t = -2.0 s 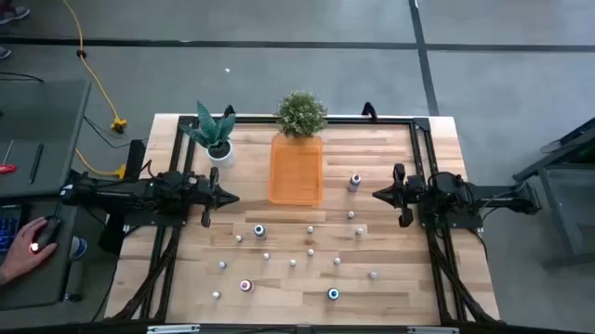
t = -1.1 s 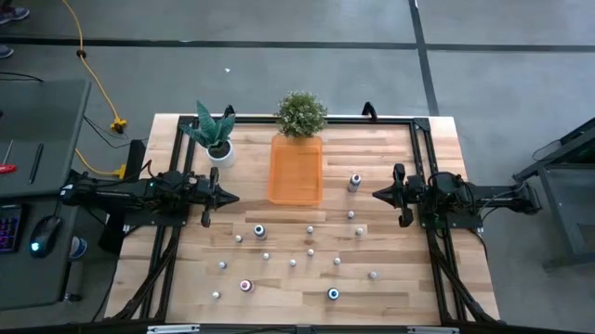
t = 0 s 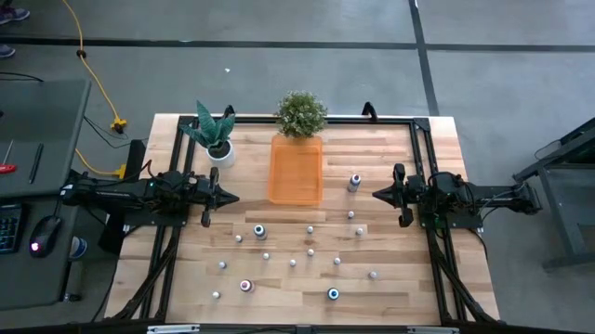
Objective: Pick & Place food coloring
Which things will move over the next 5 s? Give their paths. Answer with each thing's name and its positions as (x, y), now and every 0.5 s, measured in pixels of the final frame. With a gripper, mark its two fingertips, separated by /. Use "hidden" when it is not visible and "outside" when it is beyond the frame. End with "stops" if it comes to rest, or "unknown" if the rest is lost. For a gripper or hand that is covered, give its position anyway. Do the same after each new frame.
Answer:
robot's left gripper: (240, 201)/(240, 201) (239, 202)/(239, 202) (237, 196)/(237, 196) (233, 188)/(233, 189) (236, 203)/(234, 210) (239, 225)/(236, 233) (243, 218)/(237, 236) (250, 218)/(244, 236) (261, 222)/(252, 239) (263, 217)/(255, 232) (265, 219)/(258, 235)

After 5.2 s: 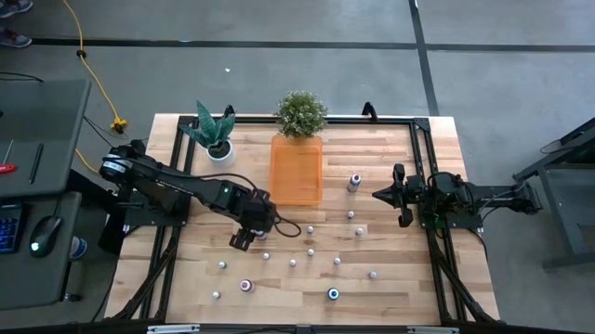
robot's left gripper: (264, 219)/(258, 234) (263, 220)/(259, 236) (262, 223)/(259, 237) (262, 227)/(259, 237) (262, 227)/(260, 237) (262, 229)/(260, 235) (262, 226)/(260, 232) (264, 237)/(259, 242) (264, 223)/(258, 228) (280, 172)/(277, 179) (289, 140)/(288, 147)

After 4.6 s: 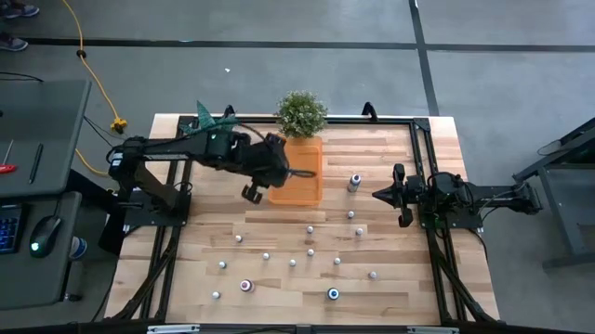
robot's left gripper: (282, 165)/(280, 172) (290, 138)/(289, 145) (291, 140)/(293, 145) (289, 136)/(295, 139) (282, 143)/(288, 145) (276, 139)/(281, 140) (278, 139)/(284, 142) (276, 137)/(285, 141) (282, 115)/(291, 123) (324, 129)/(326, 141) (343, 164)/(342, 175)

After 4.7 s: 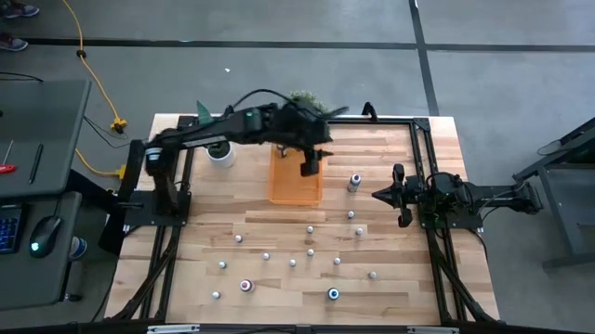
robot's left gripper: (334, 144)/(334, 156) (344, 170)/(343, 181) (354, 170)/(354, 180) (357, 169)/(356, 179) (353, 169)/(352, 186) (356, 169)/(355, 187) (356, 172)/(355, 187) stops

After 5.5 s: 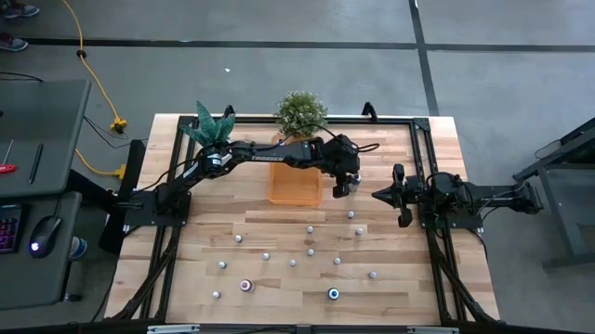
food coloring bottle with purple band: (354, 183) (354, 183) (358, 176) (344, 178) (319, 194) (310, 193) (312, 182) hidden hidden hidden hidden
robot's left gripper: (357, 176)/(357, 181) (357, 175)/(357, 181) (362, 170)/(361, 176) (353, 161)/(351, 168) (320, 190)/(314, 195) (316, 191)/(310, 195) (319, 171)/(317, 176) (312, 139)/(314, 144) (300, 141)/(304, 144) (291, 136)/(296, 139) (289, 136)/(294, 138)

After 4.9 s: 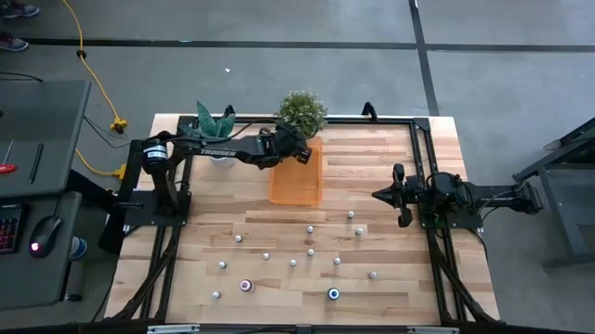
robot's left gripper: (290, 136)/(295, 139) (287, 140)/(292, 142) (287, 140)/(295, 144) (289, 135)/(297, 140) (295, 127)/(303, 133) (294, 158)/(296, 167) (261, 196)/(259, 206) (233, 221)/(229, 230) (234, 224)/(229, 237) (239, 225)/(233, 239) (241, 231)/(235, 245)

